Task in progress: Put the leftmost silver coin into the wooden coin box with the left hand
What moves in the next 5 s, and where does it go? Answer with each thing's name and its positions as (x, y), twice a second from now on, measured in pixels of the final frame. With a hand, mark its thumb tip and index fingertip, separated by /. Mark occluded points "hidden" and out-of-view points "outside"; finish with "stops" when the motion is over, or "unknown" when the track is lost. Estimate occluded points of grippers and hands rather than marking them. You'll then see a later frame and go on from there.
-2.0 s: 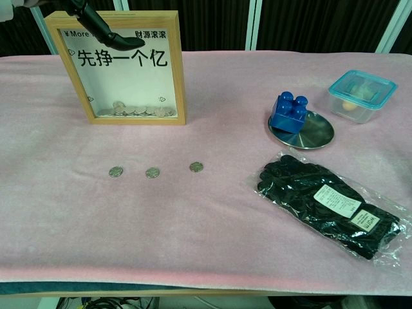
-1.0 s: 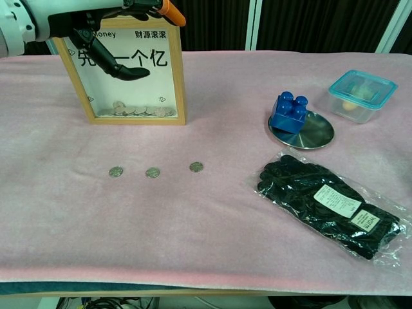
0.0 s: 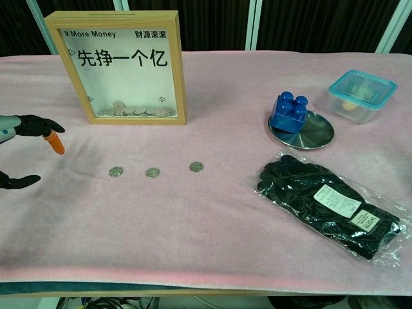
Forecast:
left robot hand: (40, 178)/(62, 153) (75, 180)/(92, 160) (96, 176)/(109, 161) (104, 178)/(116, 166) (107, 177)/(119, 166) (107, 179)/(118, 169) (108, 180)/(118, 170) (110, 178)/(118, 171) (111, 177)/(118, 171) (113, 173)/(119, 170) (118, 166)/(122, 163)

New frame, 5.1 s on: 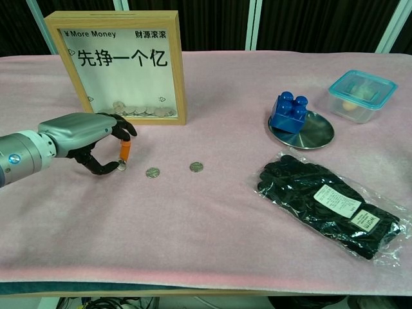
silver coin: (121, 165) (121, 166) (120, 165) (124, 140) (128, 73) hidden hidden hidden (117, 7) (132, 51) (154, 111)
left robot hand: (118, 164)/(123, 161) (120, 164)/(124, 162) (119, 161)/(121, 161) (122, 136)/(125, 136) (126, 66)/(130, 66) outside outside outside (114, 2)/(118, 1) (117, 5)/(120, 1) (118, 5)/(121, 0)

